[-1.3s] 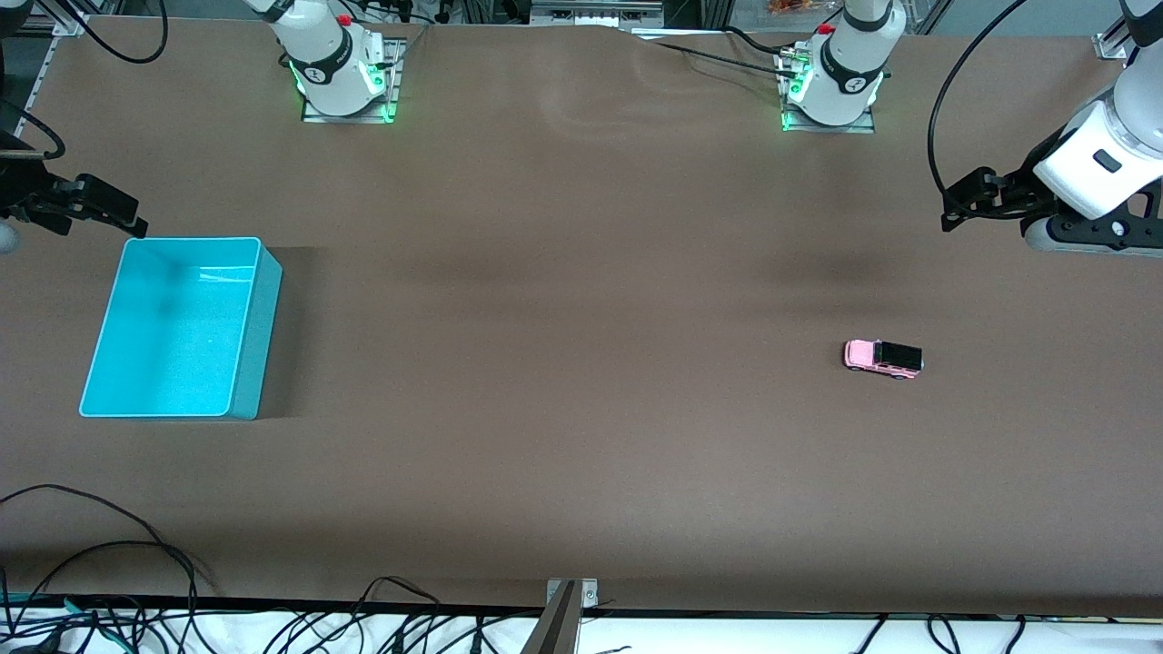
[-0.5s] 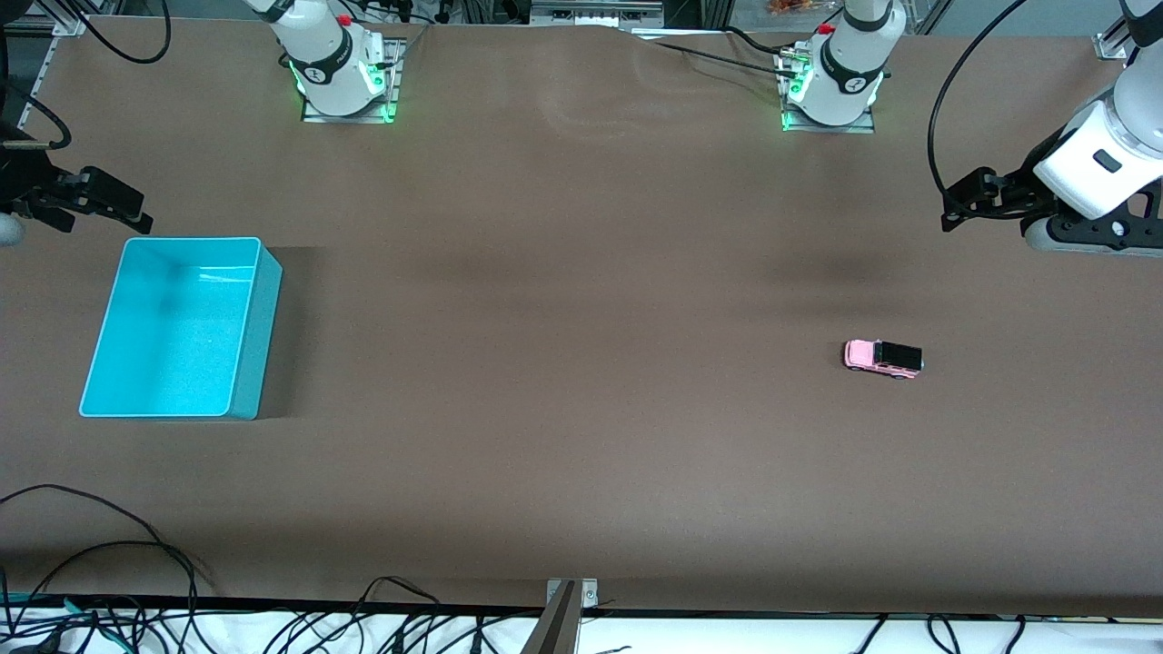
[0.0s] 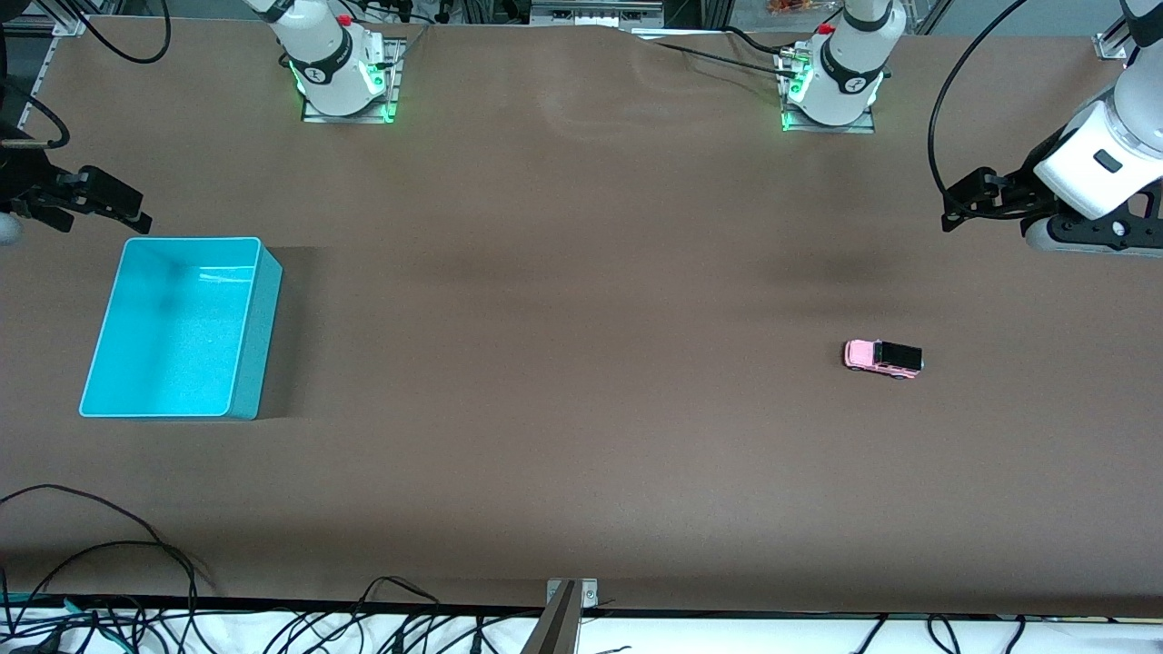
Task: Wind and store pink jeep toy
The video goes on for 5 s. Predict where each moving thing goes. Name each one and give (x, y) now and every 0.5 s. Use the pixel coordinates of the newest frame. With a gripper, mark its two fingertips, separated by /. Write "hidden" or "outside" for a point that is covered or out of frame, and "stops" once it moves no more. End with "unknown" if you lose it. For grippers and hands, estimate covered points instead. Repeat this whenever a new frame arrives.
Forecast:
robot's left gripper: (948, 223)/(1019, 229) (948, 223)/(1019, 229) (948, 223)/(1019, 229) (948, 223)/(1019, 229) (962, 223)/(1036, 229) (965, 227)/(1039, 232) (954, 217)/(1027, 223) (932, 233)/(1002, 241) (927, 234)/(986, 268) (943, 254)/(977, 308) (922, 296)/(933, 351)

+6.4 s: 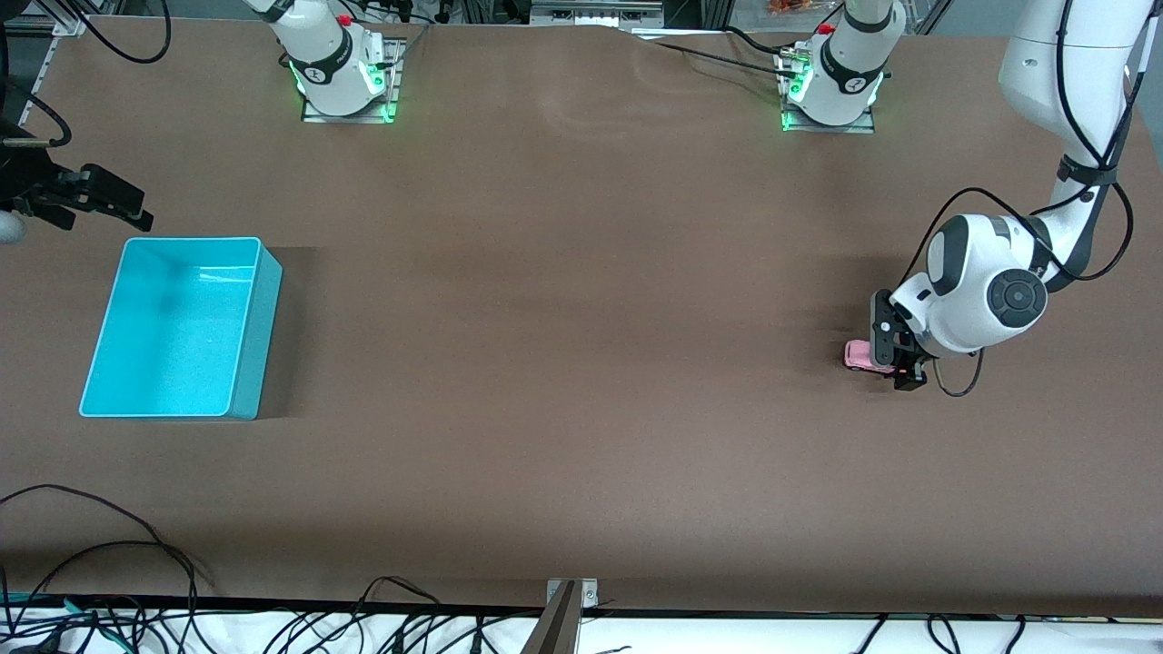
pink toy jeep: (883, 358) (885, 358) (886, 358) (909, 355) (947, 351) (999, 342) (1014, 340) (1018, 340) (995, 340) (907, 342) (802, 343)
robot's left gripper: (889, 329)/(889, 375) (885, 342)/(885, 367) (886, 342)/(888, 367) (892, 342)/(895, 366) (946, 337)/(950, 361) (1000, 330)/(1004, 354) (1015, 329)/(1020, 353) (1022, 328)/(1027, 353) (1037, 306)/(1045, 353) (1054, 307)/(1067, 356) (1058, 296)/(1080, 346)

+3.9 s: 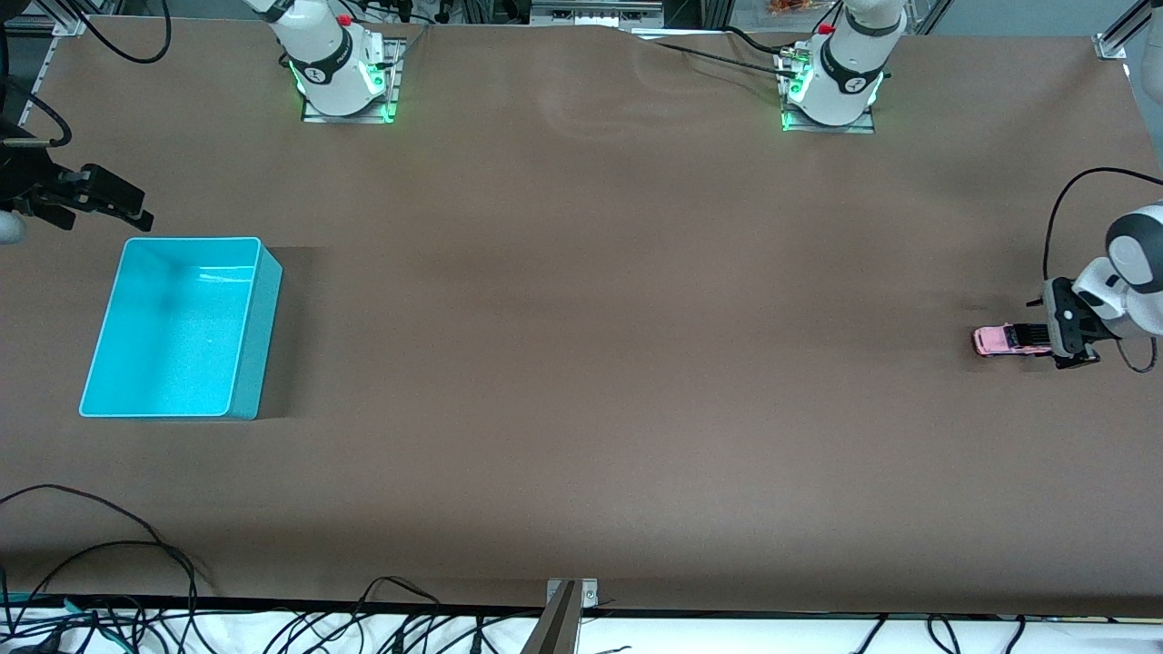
pink toy jeep: (1012, 340) (925, 342) (838, 343) (660, 344) (482, 345) (303, 345) stops
robot's left gripper: (1030, 308)/(1037, 354) (1051, 306)/(1063, 354) (1059, 298)/(1079, 348) (1036, 283)/(1063, 333) (1019, 276)/(1059, 325) (1011, 274)/(1068, 318) (963, 259)/(1030, 286) (932, 229)/(999, 249) (933, 205)/(1001, 223) (943, 202)/(1012, 219) (952, 207)/(1021, 223)
robot's right gripper: (75, 223)/(146, 224) (75, 223)/(146, 224) (75, 223)/(146, 224) (75, 223)/(146, 224) (75, 223)/(146, 224) (75, 223)/(146, 224) (75, 223)/(146, 224) (75, 222)/(146, 224) (81, 224)/(151, 227) (105, 241)/(172, 244) (176, 288)/(232, 292)

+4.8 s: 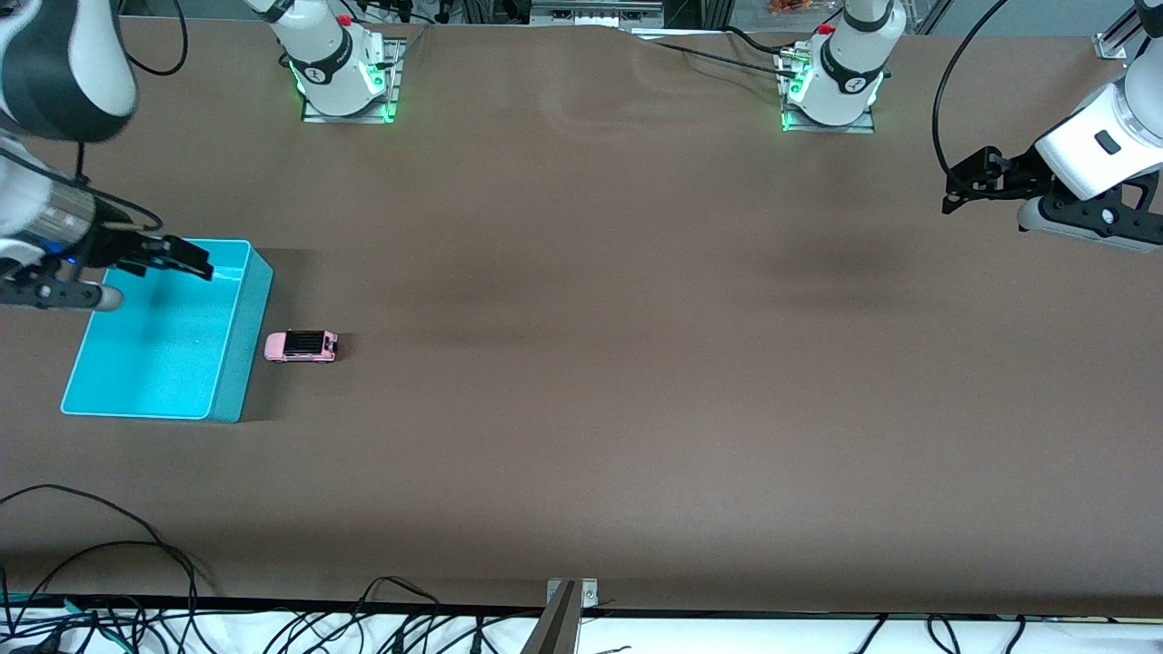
pink toy jeep: (302, 345) (302, 345) (302, 345) (302, 345) (302, 345) (302, 346) (302, 349) (302, 353) (297, 359) (269, 345) (206, 323)
robot's left gripper: (948, 206)/(1017, 223) (957, 215)/(1028, 231) (960, 227)/(1031, 244) (959, 228)/(1031, 245) (960, 228)/(1031, 245) (965, 232)/(1039, 248) stops
robot's right gripper: (148, 272)/(208, 275) (205, 297)/(257, 300) (231, 301)/(280, 304) (248, 302)/(285, 326) (286, 307)/(300, 346) (308, 318)/(315, 359) (306, 325)/(312, 366) (299, 332)/(304, 368) (300, 343)/(303, 365) (266, 335)/(274, 358) (197, 308)/(220, 325)

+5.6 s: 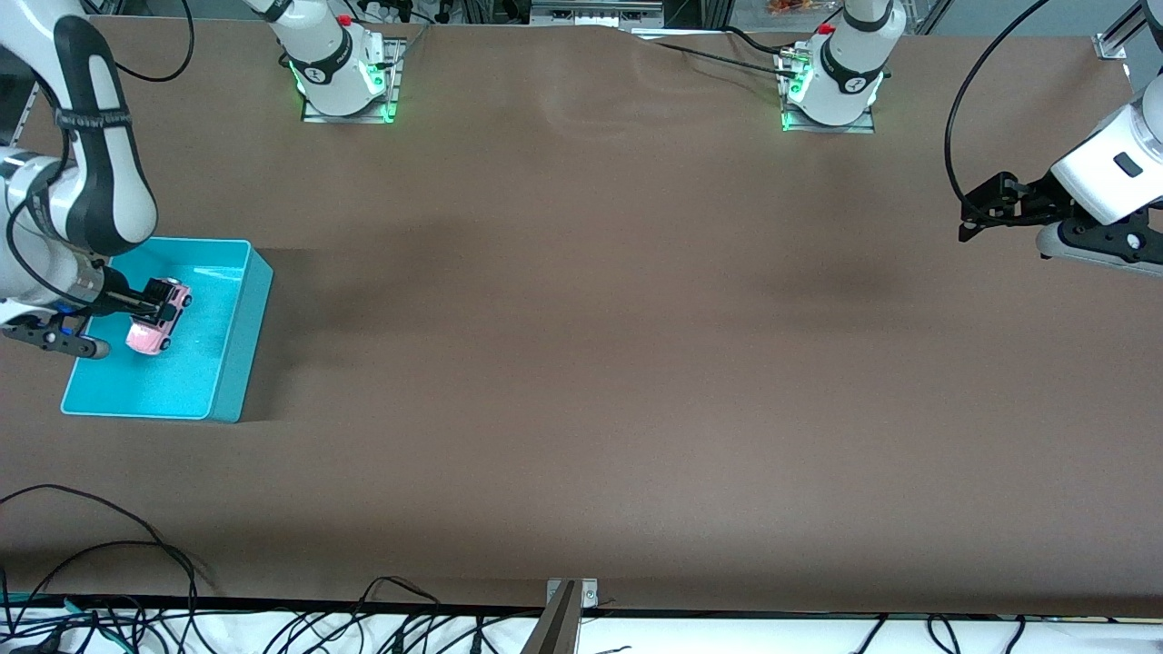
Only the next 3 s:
pink toy jeep: (158, 316) (182, 327) stops
robot's right gripper: (143, 307)/(171, 315) (167, 319)/(193, 325) (152, 314)/(198, 325) (118, 282)/(172, 294) (70, 252)/(132, 262) (115, 252)/(181, 258) (108, 253)/(174, 258)

